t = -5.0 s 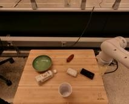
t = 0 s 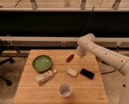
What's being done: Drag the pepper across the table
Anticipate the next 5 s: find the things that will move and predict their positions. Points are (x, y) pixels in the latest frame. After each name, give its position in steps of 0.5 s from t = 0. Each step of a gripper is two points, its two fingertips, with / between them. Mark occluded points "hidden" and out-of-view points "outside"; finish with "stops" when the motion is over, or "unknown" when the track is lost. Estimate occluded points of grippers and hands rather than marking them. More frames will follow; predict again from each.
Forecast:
robot's right gripper: (80, 65)/(74, 54) (78, 64)/(72, 54) (77, 64)/(70, 54) (75, 64)/(69, 55) (75, 64)/(68, 55) (75, 65)/(68, 56) (75, 65)/(68, 56) (75, 65)/(68, 57) (75, 66)/(68, 57) (75, 66)/(68, 57) (73, 65)/(66, 57)

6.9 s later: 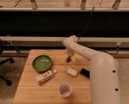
robot's right gripper: (72, 64)/(65, 56) (72, 64)/(64, 57) (68, 59)/(65, 56) (70, 59)/(67, 57) (74, 61)/(66, 54) (73, 59)/(65, 53) (72, 59)/(64, 54) (74, 60)/(66, 55) (74, 61)/(66, 56) (74, 62)/(67, 57) (72, 61)/(70, 60)

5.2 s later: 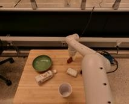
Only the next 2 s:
dark red pepper: (70, 60) (72, 60) (73, 61) (75, 62) (76, 63)
robot's right gripper: (71, 61)/(71, 60) (72, 60)/(72, 60) (73, 61)/(73, 61) (75, 62)/(74, 62) (77, 63)/(76, 63)

